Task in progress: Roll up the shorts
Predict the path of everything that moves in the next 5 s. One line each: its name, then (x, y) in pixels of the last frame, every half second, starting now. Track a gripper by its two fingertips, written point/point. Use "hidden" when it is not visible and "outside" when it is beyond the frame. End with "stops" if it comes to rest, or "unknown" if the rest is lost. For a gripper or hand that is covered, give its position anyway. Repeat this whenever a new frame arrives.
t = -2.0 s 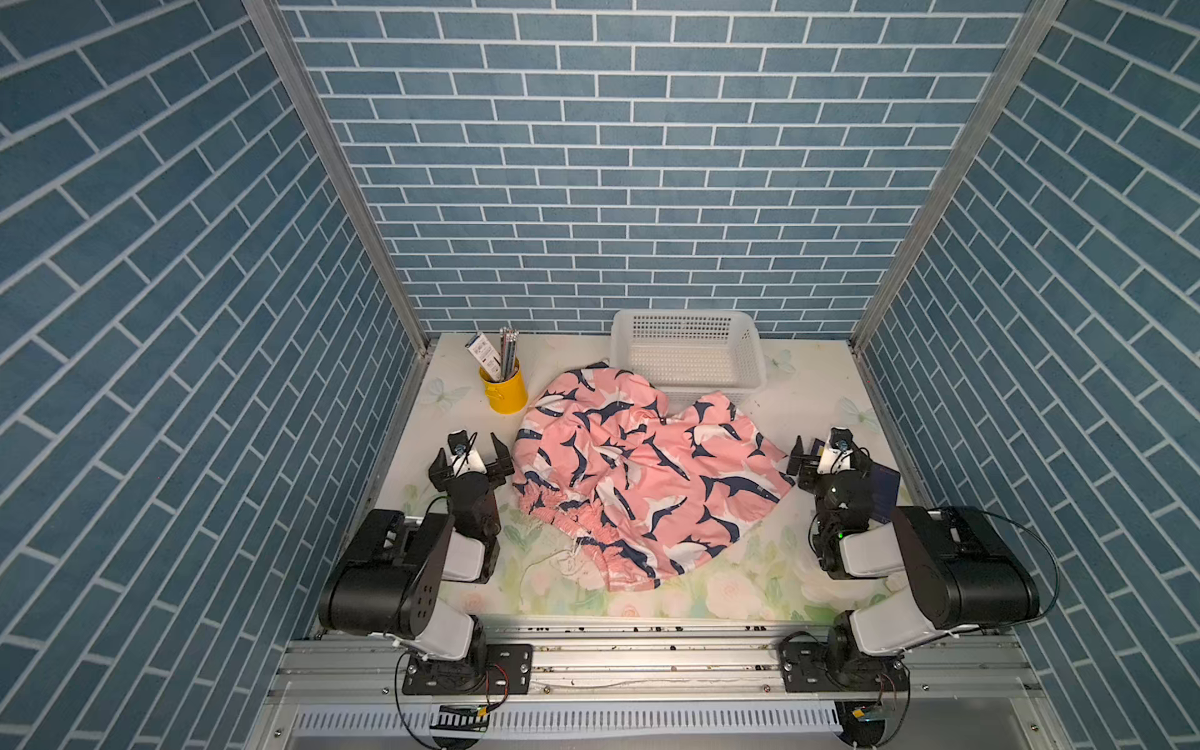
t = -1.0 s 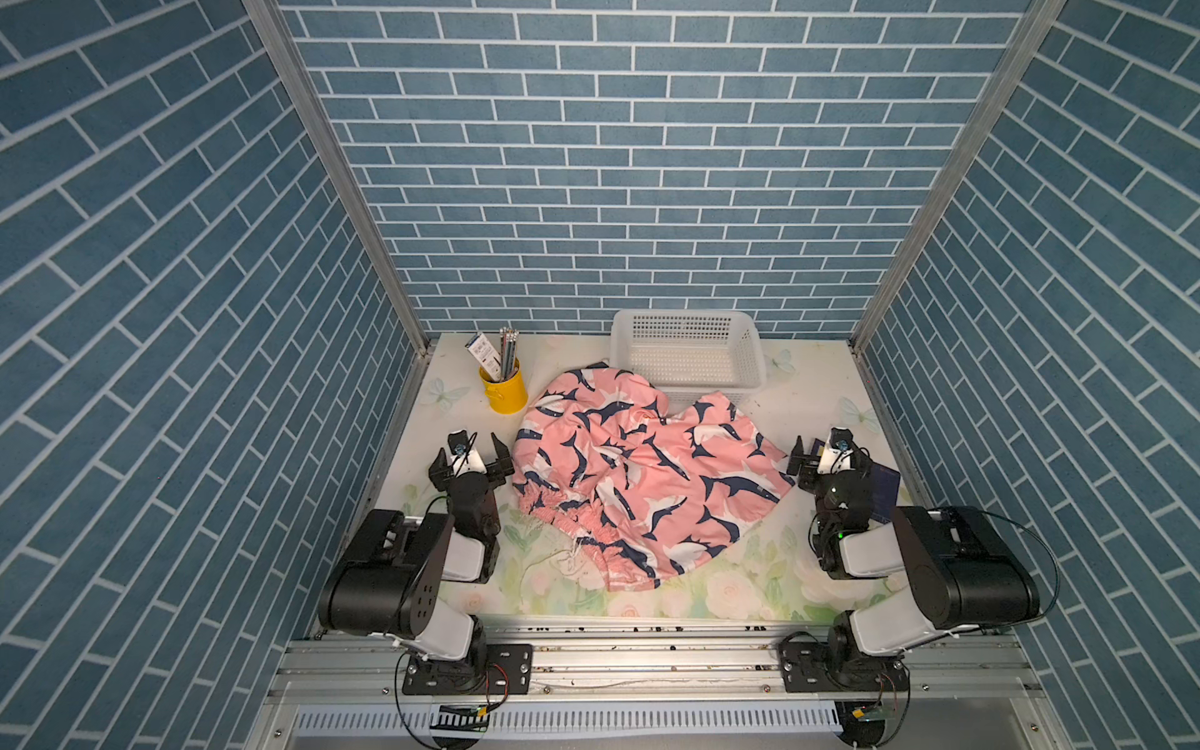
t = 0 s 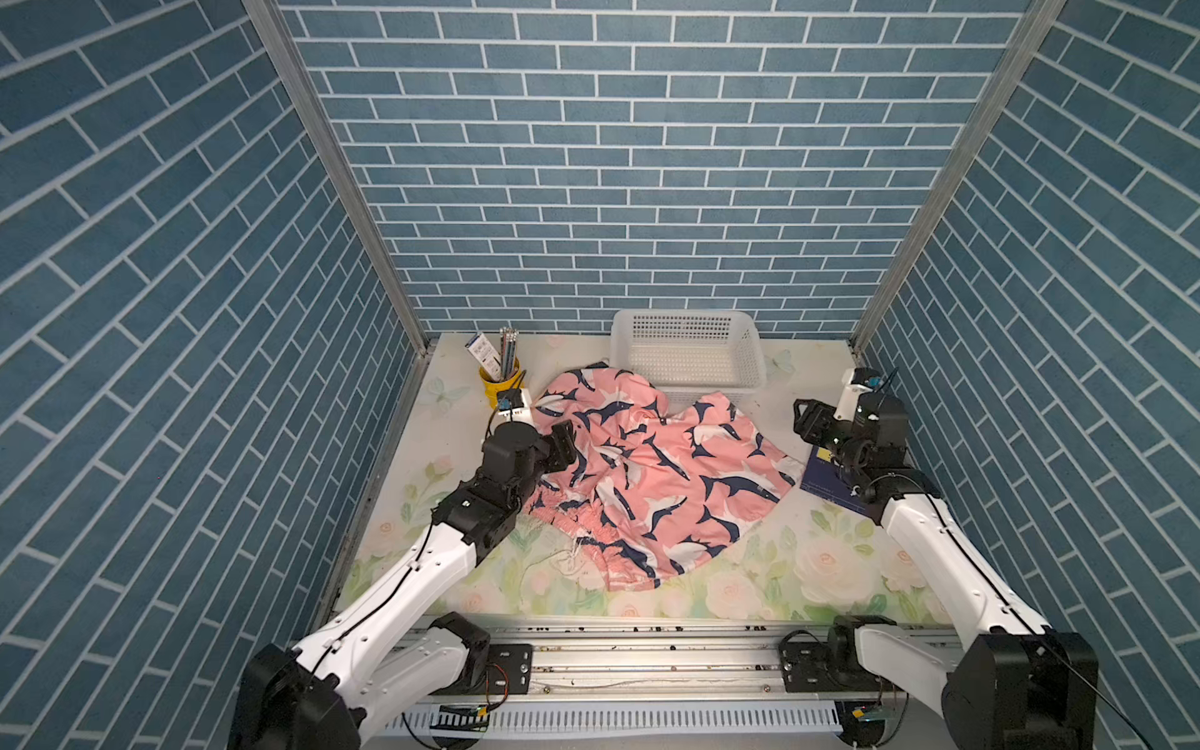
pink patterned shorts: (643, 472) (643, 472) (643, 472) (643, 472) (643, 472) (643, 471) (641, 465) (641, 465) (641, 463) (654, 421) (707, 351)
robot's left gripper: (533, 427)/(567, 420) (595, 541)/(632, 549) (620, 566)/(660, 574) (596, 567)/(638, 567) (609, 575)/(649, 580) (632, 566)/(663, 574) (648, 541)/(650, 541) (631, 538)/(633, 539) (624, 531)/(626, 532) (609, 427)/(611, 427) (574, 283)/(577, 283)
robot's right gripper: (797, 402)/(823, 412) (769, 465)/(793, 476) (768, 465)/(793, 476) (766, 466)/(790, 477) (764, 462)/(789, 473) (764, 461)/(789, 472) (770, 466)/(794, 478) (767, 477)/(790, 495) (772, 485)/(793, 503) (783, 394)/(784, 395) (890, 233)/(890, 234)

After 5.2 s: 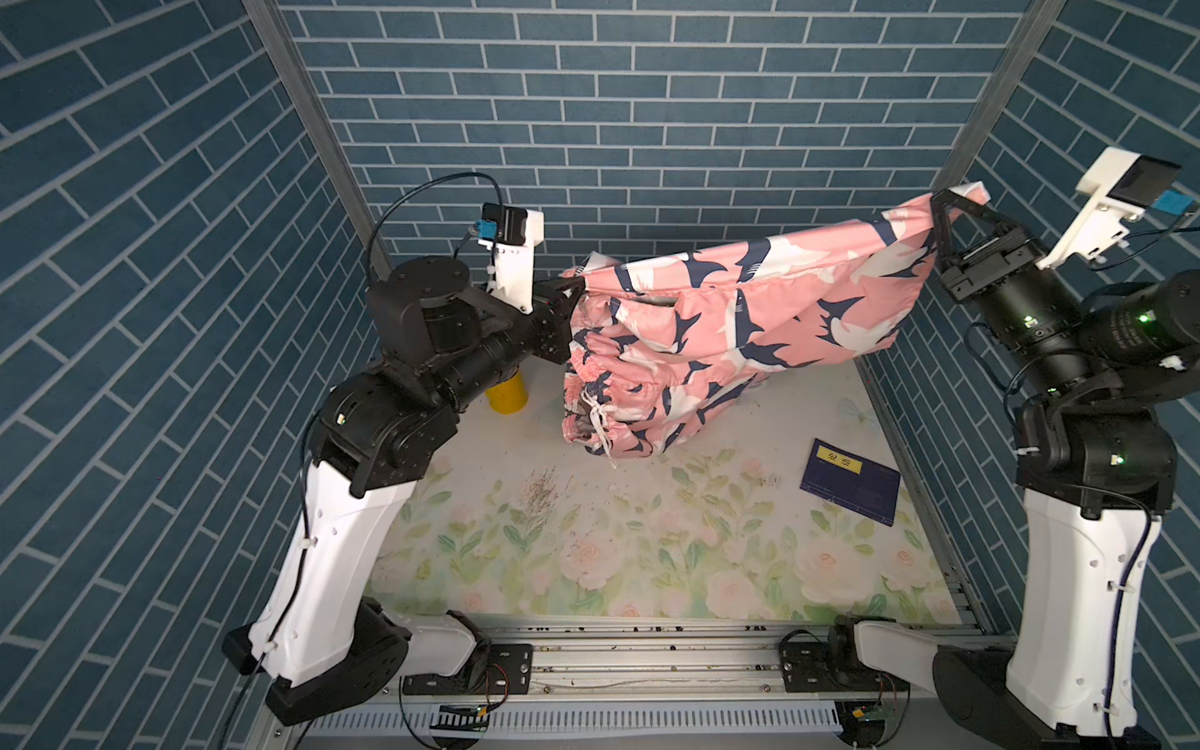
pink patterned shorts: (731, 326) (689, 331) (658, 388) (642, 467) (633, 483) (617, 475) (607, 467) (605, 471) stops
robot's left gripper: (575, 280)/(578, 280) (566, 287)/(568, 287) (523, 285)/(525, 286) (559, 484)/(560, 484) (559, 527)/(560, 526) (525, 514)/(527, 513) (508, 515)/(509, 513) (480, 561)/(501, 532) (501, 504)/(534, 478) (515, 524)/(549, 505) (521, 524)/(555, 506)
robot's right gripper: (940, 194)/(941, 195) (809, 236)/(810, 237) (853, 226)/(854, 226) (787, 446)/(787, 447) (756, 424)/(757, 424) (672, 367)/(673, 367) (611, 350)/(612, 350) (599, 347)/(618, 342) (620, 365)/(637, 359) (646, 357)/(668, 354) (710, 342)/(732, 348)

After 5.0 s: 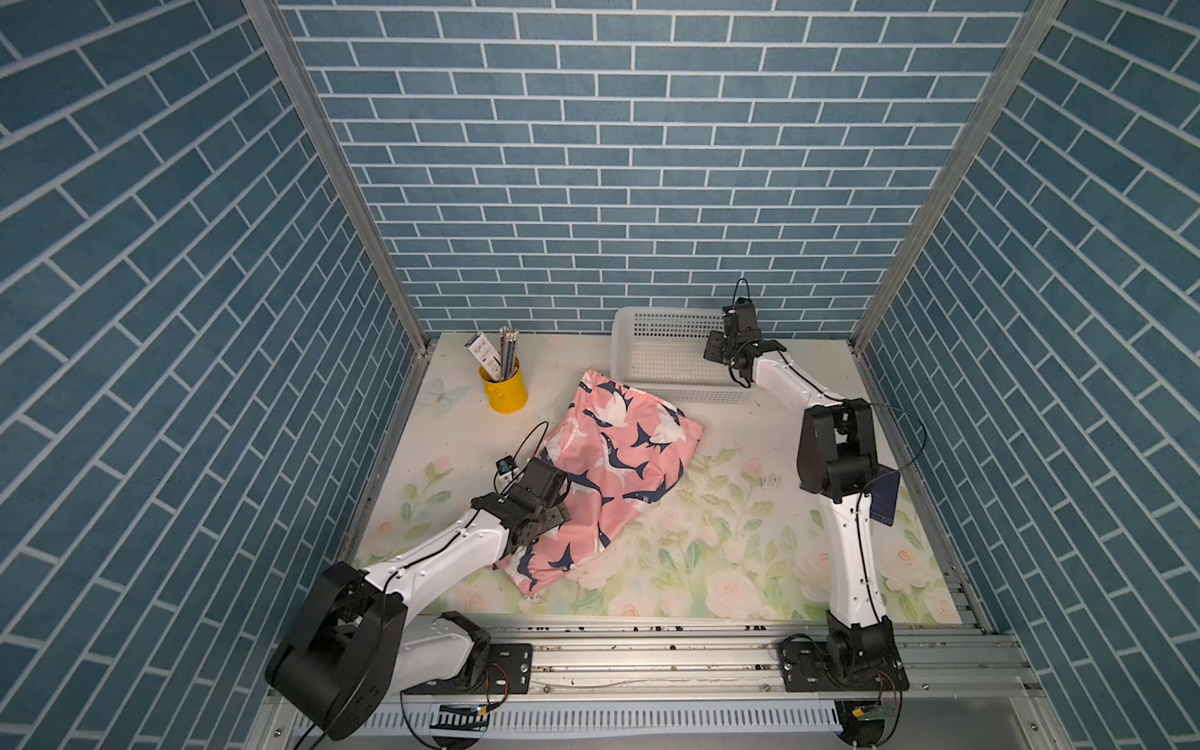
pink patterned shorts: (600, 476) (601, 477) (602, 478) (599, 479) (598, 473) (607, 453) (612, 441) stops
white plastic basket: (686, 349) (716, 353) (754, 359) stops
robot's left gripper: (521, 524)/(555, 506) (520, 524)/(555, 506) (520, 519)/(558, 501) (508, 528)/(539, 513) (517, 551)/(541, 541) (564, 508)/(586, 500) (548, 477)/(592, 462) (544, 518)/(577, 506) (576, 484)/(577, 483) (590, 465)/(592, 465) (575, 501)/(576, 501)
robot's right gripper: (710, 342)/(732, 348) (758, 346)/(780, 354) (755, 340)/(780, 347) (637, 418)/(657, 412) (629, 459)/(638, 457) (626, 394)/(636, 392) (624, 404)/(643, 398) (640, 472)/(659, 464) (634, 478)/(652, 470) stops

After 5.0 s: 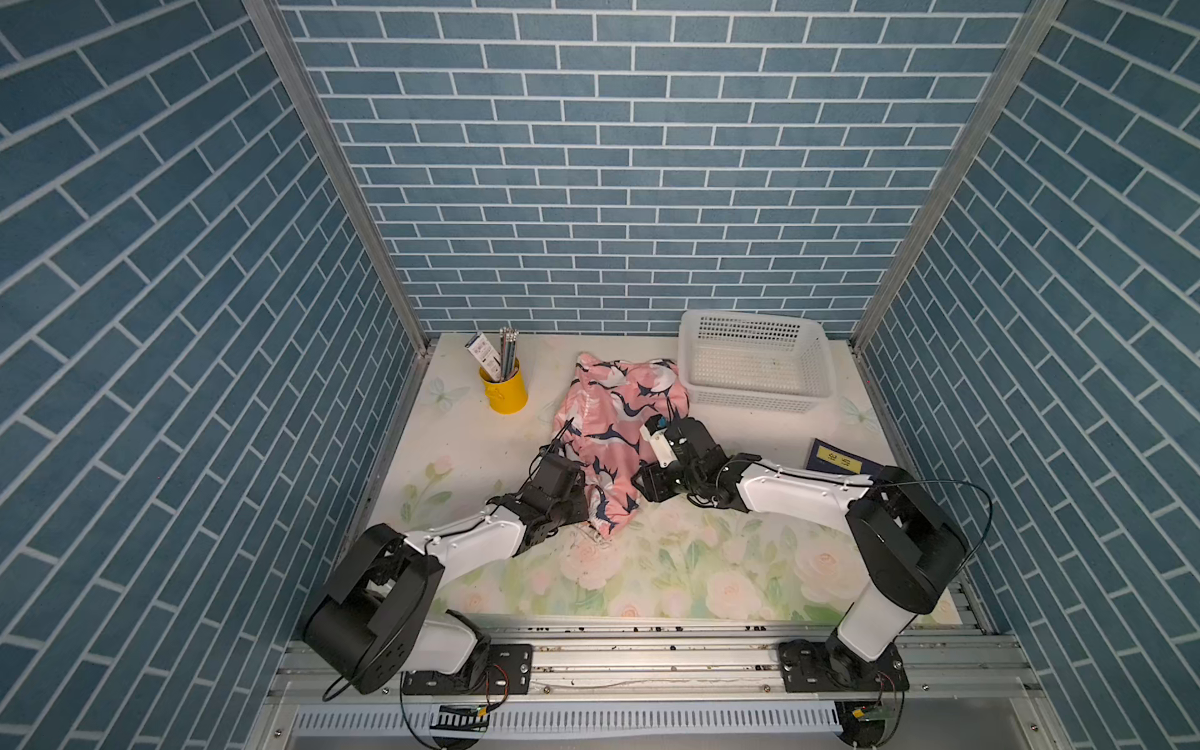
robot's left gripper: (575, 501)/(576, 501) (534, 503)/(577, 489) (553, 505)/(593, 494) (585, 494)/(596, 492) (584, 498)/(587, 498) (589, 500)/(591, 500) (591, 501)/(593, 501) (593, 502)/(595, 502) (574, 496)/(595, 489) (541, 484)/(575, 470) (532, 493)/(568, 479)
robot's right gripper: (632, 481)/(650, 474) (635, 481)/(654, 476) (645, 473)/(663, 470) (645, 472)/(663, 469) (654, 486)/(677, 476) (642, 544)/(663, 496) (633, 551)/(637, 504) (619, 521)/(619, 499) (614, 515)/(614, 511) (609, 537)/(609, 533) (600, 503)/(602, 501)

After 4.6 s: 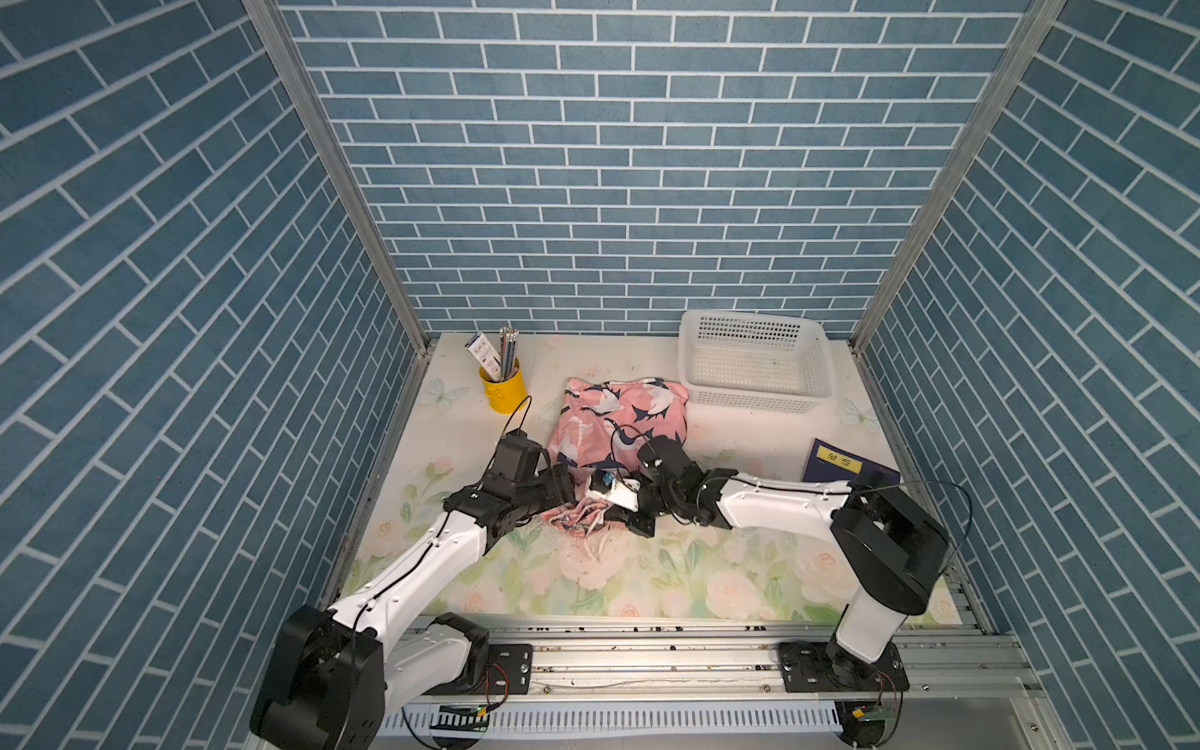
robot's left gripper: (540, 492)/(573, 479) (528, 491)/(565, 476) (543, 537)/(575, 523) (551, 517)/(587, 503) (558, 504)/(579, 494) (572, 490)/(574, 489) (574, 489)/(576, 488) (581, 487)/(584, 486) (581, 483)/(583, 482) (551, 489)/(577, 475) (521, 484)/(556, 463)
robot's right gripper: (603, 516)/(603, 512) (602, 505)/(603, 503) (606, 503)/(607, 501) (605, 504)/(606, 503) (605, 505)/(607, 504) (618, 509)/(625, 502) (632, 514)/(650, 479) (609, 543)/(616, 500) (604, 514)/(611, 483) (605, 504)/(606, 502) (589, 519)/(589, 516)

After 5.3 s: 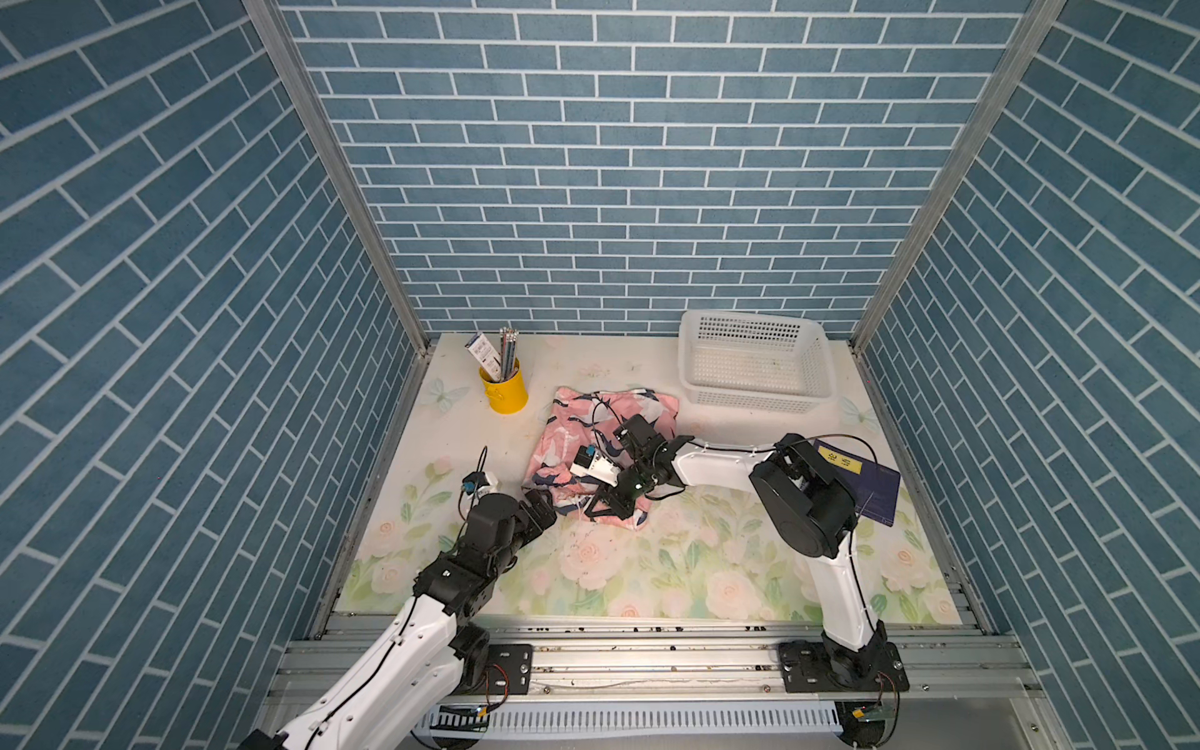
robot's left gripper: (514, 517)/(550, 493) (521, 524)/(555, 502) (534, 502)/(566, 482) (553, 484)/(555, 483) (555, 479)/(557, 478) (555, 480)/(556, 479) (559, 477)/(561, 476) (560, 478)/(562, 476) (555, 477)/(556, 476) (509, 478)/(540, 453) (500, 511)/(528, 485)
robot's right gripper: (588, 513)/(588, 511) (587, 512)/(588, 511) (588, 512)/(589, 511) (589, 509)/(591, 507) (628, 492)/(641, 478) (614, 505)/(634, 460) (595, 529)/(602, 487) (593, 509)/(599, 474) (588, 487)/(589, 483) (571, 505)/(571, 501) (584, 503)/(585, 500)

